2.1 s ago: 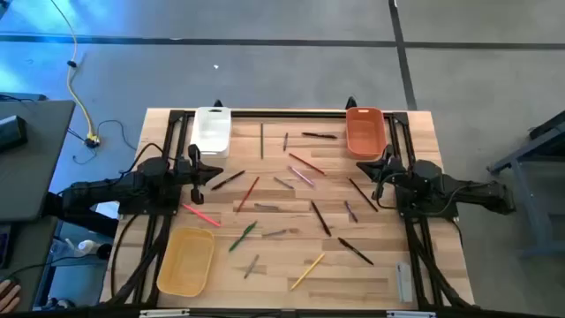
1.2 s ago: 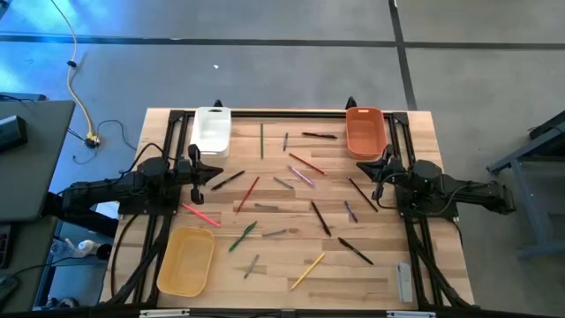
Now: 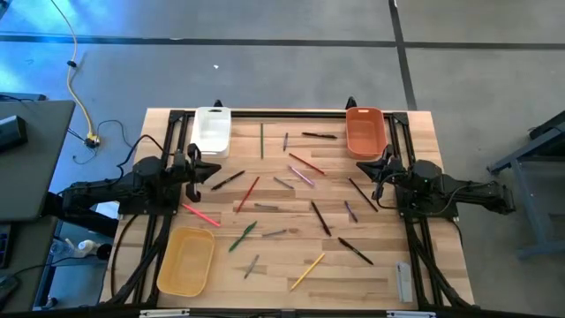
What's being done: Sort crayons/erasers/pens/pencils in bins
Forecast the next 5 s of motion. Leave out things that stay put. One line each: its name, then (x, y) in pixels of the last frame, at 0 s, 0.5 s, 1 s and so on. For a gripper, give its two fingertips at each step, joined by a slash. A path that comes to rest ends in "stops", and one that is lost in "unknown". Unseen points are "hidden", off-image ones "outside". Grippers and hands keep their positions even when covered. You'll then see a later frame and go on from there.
robot's left gripper: (221, 167)/(221, 167) (220, 161)/(220, 161) (221, 169)/(221, 169) (222, 165)/(222, 165) (236, 165)/(236, 165) (244, 169)/(244, 169) (246, 174)/(247, 175) (244, 179)/(248, 183) (247, 185)/(251, 190) (244, 187)/(247, 190) (245, 190)/(245, 190)

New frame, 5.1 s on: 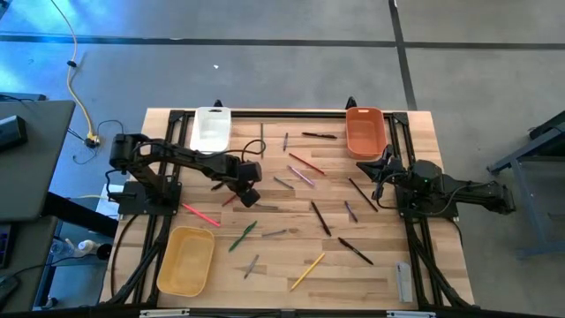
red pencil: (239, 193) (236, 184) (229, 147) (222, 125) (217, 134) hidden hidden hidden hidden (217, 140) (217, 140)
robot's left gripper: (244, 190)/(245, 190) (242, 180)/(242, 180) (237, 132)/(237, 132) (221, 108)/(221, 108) (219, 115)/(219, 115) (219, 118)/(219, 118) (237, 121)/(237, 121) (251, 139)/(251, 139) (249, 161)/(249, 161) stops
robot's right gripper: (356, 164)/(356, 164) (356, 164)/(356, 164) (356, 164)/(356, 164) (356, 164)/(356, 164) (356, 164)/(356, 164) (356, 164)/(356, 164) (356, 164)/(356, 164) (356, 164)/(356, 164) (356, 164)/(356, 164) (367, 153)/(367, 153) (360, 152)/(360, 152)

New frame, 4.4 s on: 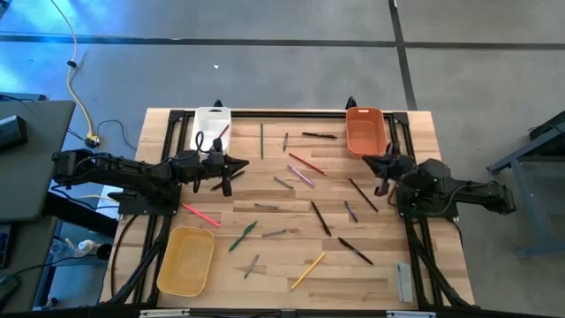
robot's right gripper: (363, 156)/(363, 156) (364, 154)/(364, 154) (336, 158)/(336, 158) (337, 186)/(337, 186) (345, 209)/(348, 207) (350, 214)/(355, 211) (353, 213)/(355, 212) (353, 214)/(354, 213) (343, 215)/(344, 214) (326, 197)/(326, 197) (318, 156)/(318, 155)

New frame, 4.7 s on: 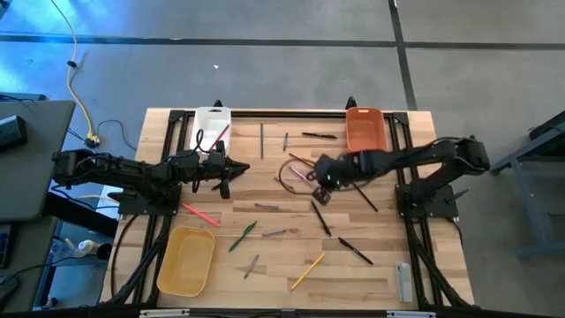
robot's right gripper: (319, 181)/(319, 180) (328, 140)/(328, 139) (349, 124)/(350, 123) (357, 131)/(358, 131) (356, 135)/(357, 134) (355, 135)/(358, 133) (357, 130)/(359, 129) (357, 130)/(359, 129) (350, 122)/(350, 122) (322, 111)/(322, 111) (308, 111)/(308, 111)

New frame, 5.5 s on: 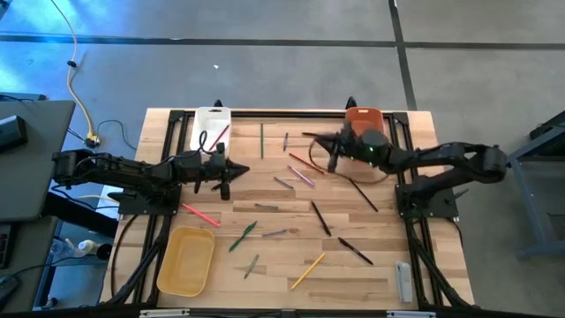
white plastic bin: (211, 132) (211, 132) (211, 132) (211, 132) (210, 132) (208, 132) (205, 136) (203, 140) stops
robot's left gripper: (250, 170)/(250, 170) (250, 180)/(250, 180) (234, 177)/(234, 177) (233, 173)/(234, 176) (233, 171)/(236, 176) (233, 174)/(235, 179) (233, 182)/(235, 188) (233, 179)/(234, 184) (232, 168)/(233, 175) (219, 150)/(224, 158) (220, 147)/(224, 154)
robot's right gripper: (315, 141)/(315, 141) (317, 164)/(317, 164) (318, 173)/(318, 173) stops

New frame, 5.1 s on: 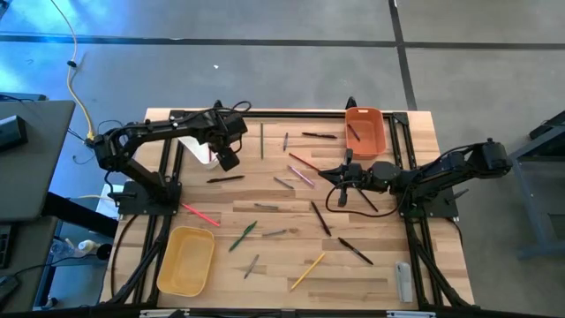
white plastic bin: (203, 140) (203, 140) (202, 140) (206, 136) (214, 133) (213, 135) (205, 131) (201, 128) stops
robot's left gripper: (221, 147)/(225, 154) (222, 149)/(226, 156) (222, 149)/(224, 153) (222, 151)/(222, 151) (221, 154)/(221, 154) (214, 156)/(214, 156) (208, 151)/(208, 151) (206, 146)/(206, 147) (201, 142)/(201, 146) (195, 141)/(196, 148) (198, 143)/(199, 150)

